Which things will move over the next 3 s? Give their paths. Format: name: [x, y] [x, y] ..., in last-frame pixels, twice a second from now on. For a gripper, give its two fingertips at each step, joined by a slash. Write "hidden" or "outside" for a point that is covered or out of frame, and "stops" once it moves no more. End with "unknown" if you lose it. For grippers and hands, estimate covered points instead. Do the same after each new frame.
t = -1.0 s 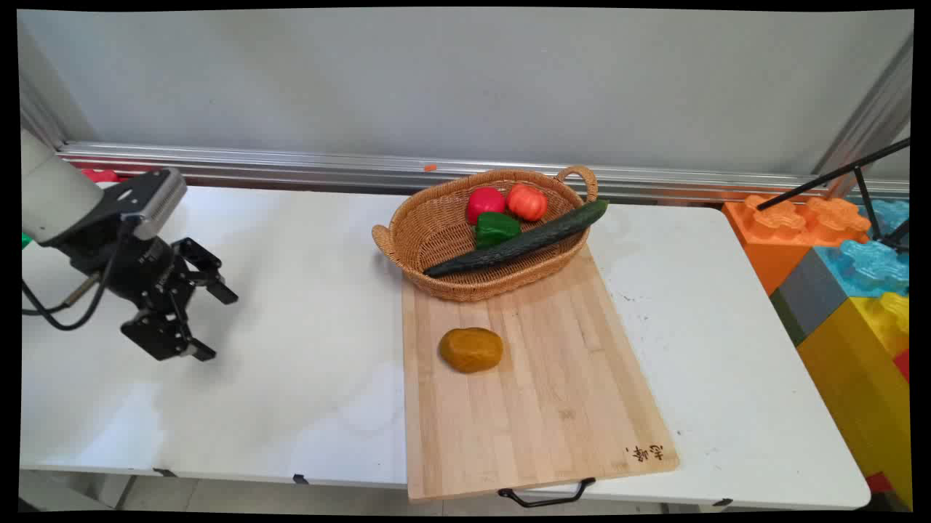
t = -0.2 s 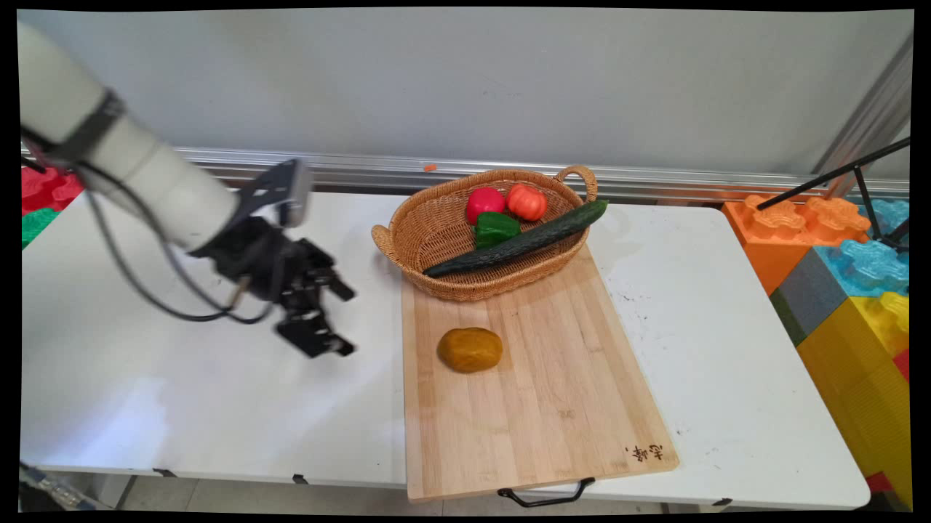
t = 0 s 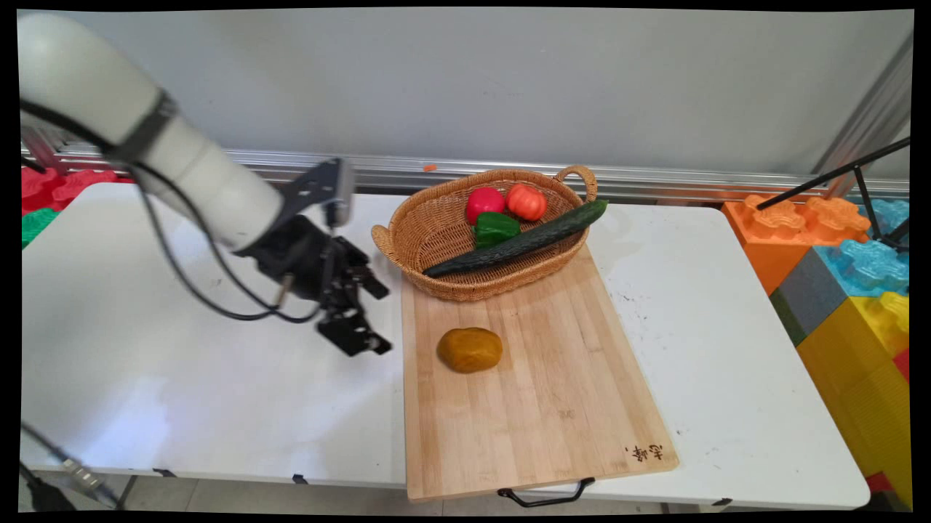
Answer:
yellow-brown potato: [471, 349] [471, 349] [471, 349] [475, 349] [489, 323] [496, 240] [452, 208]
black robot gripper: [386, 293]/[388, 349] [441, 303]/[448, 357] [465, 318]/[472, 369] [472, 328]/[480, 367] [486, 304]/[495, 340] [494, 225]/[502, 259] [455, 195]/[455, 225]

